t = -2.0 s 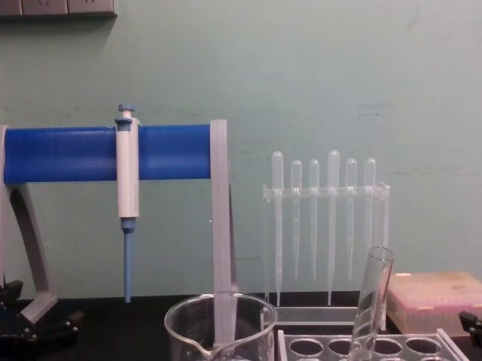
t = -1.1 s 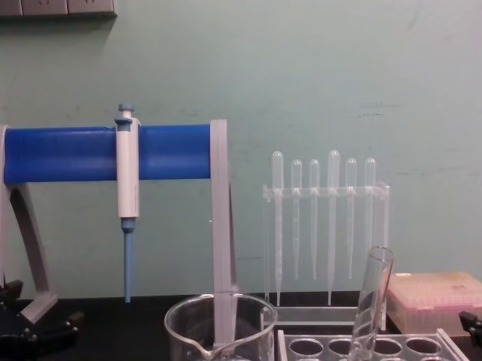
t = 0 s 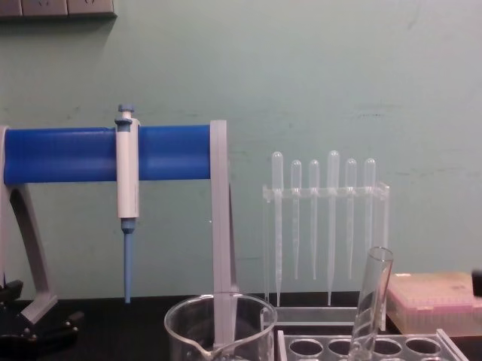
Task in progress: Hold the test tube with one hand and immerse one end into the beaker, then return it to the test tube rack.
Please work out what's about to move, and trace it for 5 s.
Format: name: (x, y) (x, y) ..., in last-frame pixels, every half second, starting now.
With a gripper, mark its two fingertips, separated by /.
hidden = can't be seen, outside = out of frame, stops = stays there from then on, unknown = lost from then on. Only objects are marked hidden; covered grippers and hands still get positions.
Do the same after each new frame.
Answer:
glass test tube: (362, 344) (362, 344) (362, 344) (362, 344) (362, 344) (362, 344) (363, 332) (365, 283) (366, 234) (368, 194) (368, 193)
robot's right gripper: (480, 290)/outside (442, 352)/(451, 293) (369, 341)/(389, 289) (345, 330)/(373, 284) (348, 323)/(369, 287) (357, 311)/(366, 296) (359, 308)/(366, 296) (353, 234)/(359, 225) (356, 174)/(362, 167) (362, 150)/(368, 144) (362, 150)/(368, 144)

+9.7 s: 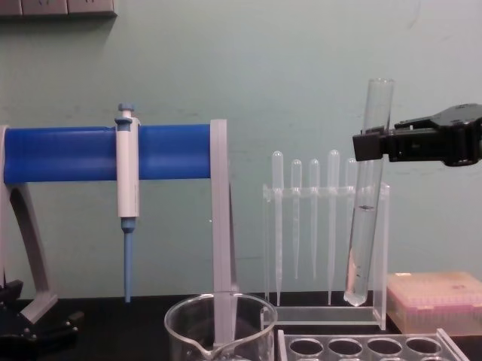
glass test tube: (368, 193) (368, 193) (368, 193) (368, 193) (368, 193) (368, 193) (368, 193) (366, 193) (364, 191) (320, 155) (275, 145)
robot's right gripper: (362, 151)/(368, 145) (362, 151)/(368, 145) (362, 151)/(368, 145) (362, 151)/(368, 145) (362, 151)/(368, 145) (362, 151)/(368, 145) (362, 151)/(368, 145) (362, 151)/(368, 145) (362, 151)/(368, 145) (318, 106)/(325, 101) (263, 90)/(270, 87)

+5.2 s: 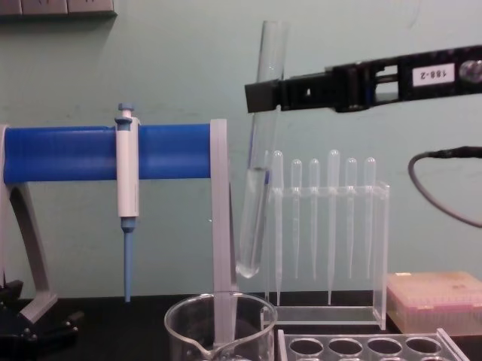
glass test tube: (261, 150) (240, 185) (228, 224) (231, 270) (233, 305) (235, 327) (236, 336) stops
robot's right gripper: (255, 102)/(263, 98) (227, 138)/(235, 132) (214, 183)/(223, 175) (219, 230)/(227, 220) (221, 263)/(230, 253) (223, 290)/(232, 279) (223, 297)/(232, 286) stops

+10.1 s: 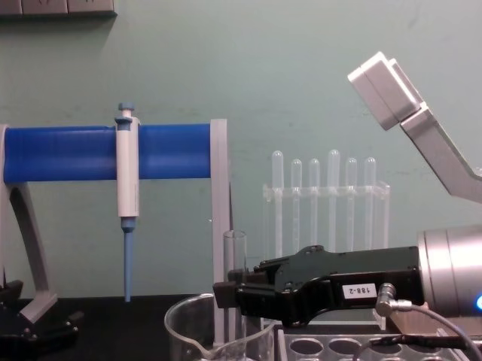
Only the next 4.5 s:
glass test tube: (236, 335) (236, 335) (236, 335) (235, 331) (237, 283) (257, 192) (324, 168) (371, 217) (368, 256) (365, 275)
robot's right gripper: (223, 295)/(232, 284) (223, 295)/(232, 284) (223, 295)/(232, 284) (223, 295)/(232, 284) (227, 241)/(236, 232) (250, 133)/(259, 128) (330, 124)/(337, 118) (368, 176)/(375, 169) (364, 213)/(371, 205) (361, 235)/(367, 226)

